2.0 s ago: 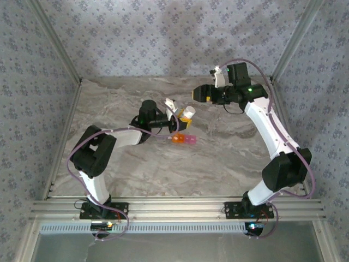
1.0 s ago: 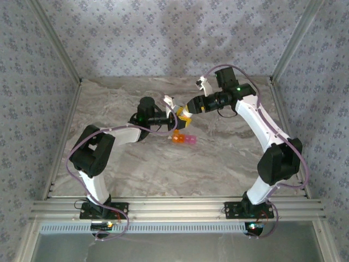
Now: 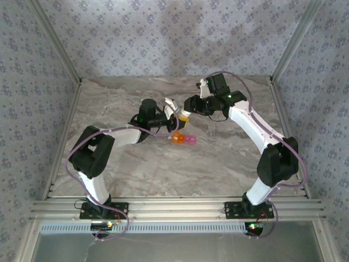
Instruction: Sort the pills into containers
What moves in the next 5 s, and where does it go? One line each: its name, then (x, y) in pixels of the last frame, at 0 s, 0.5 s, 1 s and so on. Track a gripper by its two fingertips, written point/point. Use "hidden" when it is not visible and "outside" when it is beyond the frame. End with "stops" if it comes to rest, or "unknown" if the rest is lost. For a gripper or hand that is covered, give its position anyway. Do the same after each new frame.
robot's right gripper: (184, 108)/(191, 110) (183, 100)/(195, 104) (189, 101)/(200, 100) (186, 107)/(195, 105) (185, 110)/(191, 108) (184, 111)/(189, 111) (183, 109)/(189, 111) (182, 105)/(193, 109) (190, 98)/(202, 101) (188, 103)/(198, 100) (185, 109)/(191, 107)

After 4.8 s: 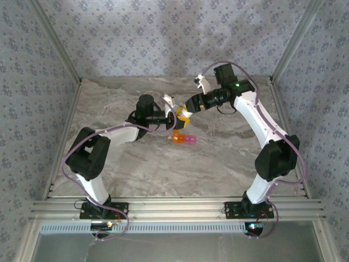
robot's right gripper: (185, 108)/(193, 105) (184, 109)/(189, 108) (182, 109)/(188, 110) (181, 110)/(189, 112) (183, 98)/(195, 103) (191, 95)/(201, 96) (187, 105)/(196, 104) (185, 107)/(192, 106) (184, 108)/(189, 107) (182, 108)/(187, 109) (181, 107)/(187, 108)

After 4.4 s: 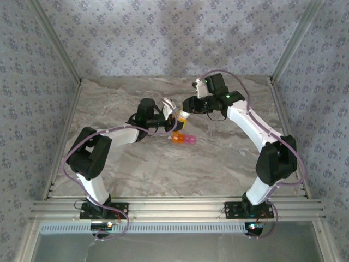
robot's right gripper: (182, 109)/(187, 109) (181, 107)/(187, 108) (181, 107)/(189, 109) (188, 100)/(198, 104) (196, 98)/(205, 99) (188, 105)/(195, 104) (187, 105)/(195, 104) (186, 102)/(194, 101) (184, 104)/(190, 103) (184, 106)/(188, 106) (182, 106)/(187, 107)

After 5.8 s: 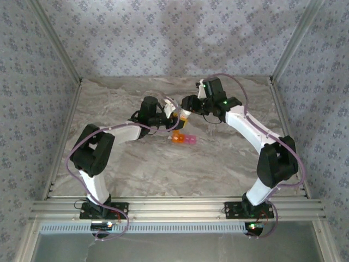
robot's right gripper: (182, 105)/(188, 107) (186, 103)/(196, 107) (195, 100)/(205, 100) (187, 107)/(196, 106) (188, 109)/(193, 108) (186, 109)/(191, 110) (185, 107)/(191, 109) (194, 97)/(205, 102) (191, 101)/(201, 100) (186, 108)/(194, 107) (187, 108)/(192, 107)

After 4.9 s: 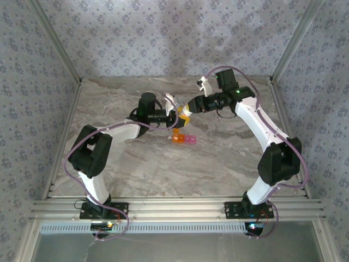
robot's right gripper: (187, 108)/(192, 107) (186, 108)/(191, 109) (185, 107)/(191, 109) (186, 101)/(195, 104) (194, 95)/(205, 97) (187, 105)/(196, 103) (187, 107)/(192, 106) (185, 108)/(190, 108) (185, 106)/(191, 108) (196, 98)/(206, 102) (189, 104)/(199, 102)

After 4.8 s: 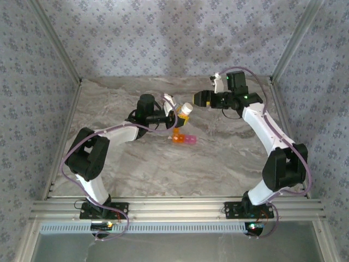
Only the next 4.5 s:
robot's right gripper: (193, 100)/(203, 101) (186, 106)/(195, 103) (186, 107)/(192, 105) (185, 107)/(190, 107) (184, 109)/(188, 110) (185, 102)/(196, 105) (191, 105)/(200, 103) (187, 108)/(195, 106) (187, 109)/(192, 107) (186, 109)/(190, 109)

